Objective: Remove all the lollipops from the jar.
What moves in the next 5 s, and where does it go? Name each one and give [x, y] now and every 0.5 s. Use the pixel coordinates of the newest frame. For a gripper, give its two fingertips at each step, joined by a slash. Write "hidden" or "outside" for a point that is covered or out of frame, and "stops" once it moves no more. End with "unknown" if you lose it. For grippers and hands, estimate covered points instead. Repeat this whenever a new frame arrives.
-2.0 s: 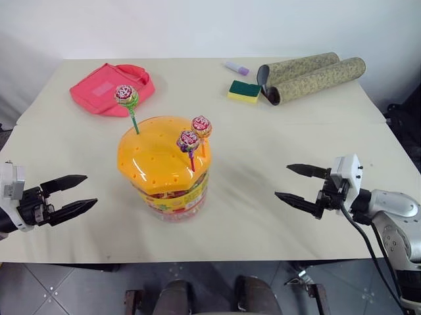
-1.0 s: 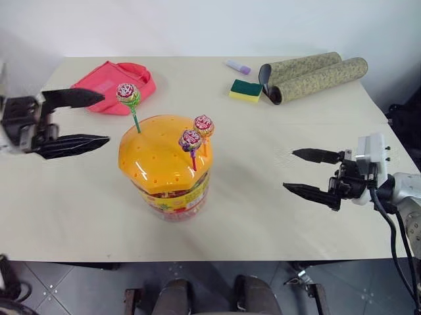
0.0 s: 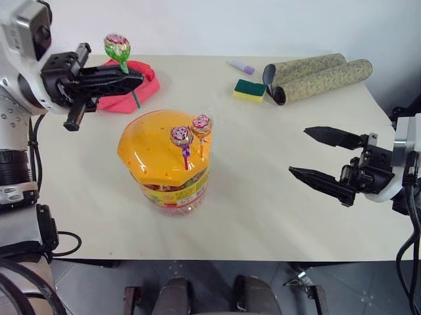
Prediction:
green lollipop: [122, 62] [87, 92] [88, 158] [96, 180] [102, 160] [97, 147] [88, 143] [80, 138] [71, 137] stops
orange lollipop: [202, 131] [196, 130] [196, 129] [196, 129] [193, 129] [189, 129] [187, 129] [184, 130] [181, 130] [182, 131] [183, 118]
purple lollipop: [183, 142] [178, 143] [178, 142] [178, 142] [175, 142] [172, 143] [169, 143] [166, 144] [163, 145] [164, 144] [173, 135]
candy jar with orange lid: [167, 162] [164, 162] [164, 161] [164, 161] [162, 161] [158, 162] [156, 162] [154, 163] [151, 163] [152, 163] [153, 159]
left gripper: [143, 75]/[143, 80] [99, 101]/[101, 104] [90, 160]/[90, 162] [86, 159]/[92, 164] [76, 106]/[86, 124] [78, 98]/[76, 131] [75, 113]/[72, 148] [72, 127]/[68, 165] [72, 132]/[67, 171] stops
right gripper: [303, 131]/[289, 168] [295, 129]/[285, 167] [279, 142]/[274, 182] [276, 145]/[272, 185] [263, 132]/[258, 172] [232, 122]/[226, 157] [216, 123]/[211, 147] [199, 125]/[197, 137] [198, 122]/[198, 150] [185, 115]/[185, 155] [179, 115]/[179, 133]

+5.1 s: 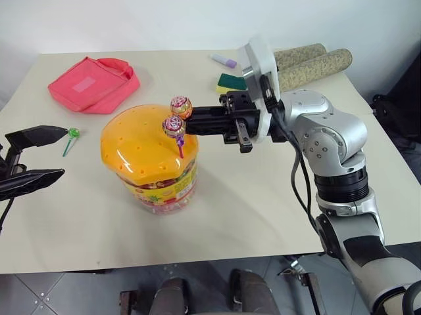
orange lollipop: [183, 115] [219, 78] [269, 115] [277, 179] [270, 186] [267, 189] stops
purple lollipop: [176, 133] [178, 129] [177, 129] [177, 129] [179, 129] [178, 129] [176, 130] [174, 131] [175, 124] [182, 69] [222, 105]
left gripper: [68, 131]/[64, 171] [63, 137]/[60, 175] [48, 148]/[46, 187] [34, 151]/[33, 198] [31, 146]/[30, 193] [36, 142]/[35, 188] [40, 138]/[38, 184] [44, 136]/[43, 181] [42, 135]/[42, 179] [45, 131]/[45, 177] [52, 137]/[52, 180]
right gripper: [179, 116]/[179, 127] [205, 80]/[204, 85] [259, 115]/[257, 119] [275, 177]/[270, 182] [279, 172]/[267, 185] [255, 154]/[246, 179] [211, 131]/[210, 170] [174, 120]/[179, 165] [159, 132]/[161, 146] [162, 79]/[162, 85] [221, 110]/[214, 117]

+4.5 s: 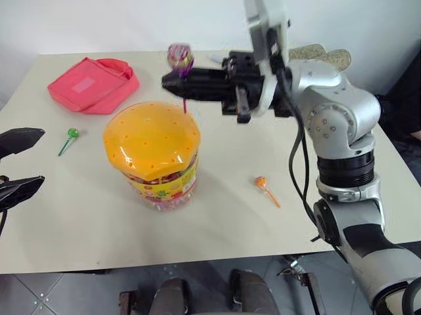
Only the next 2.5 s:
purple lollipop: [182, 69] [222, 105] [263, 142] [295, 172] [292, 174] [291, 175]
left gripper: [45, 131]/[45, 177] [52, 137]/[52, 180] [59, 143]/[58, 184] [63, 148]/[65, 185] [57, 151]/[68, 179] [55, 167]/[69, 191]
right gripper: [162, 79]/[162, 85] [221, 110]/[214, 117] [280, 141]/[267, 150] [324, 165]/[306, 177] [305, 159]/[295, 184] [292, 161]/[287, 191]

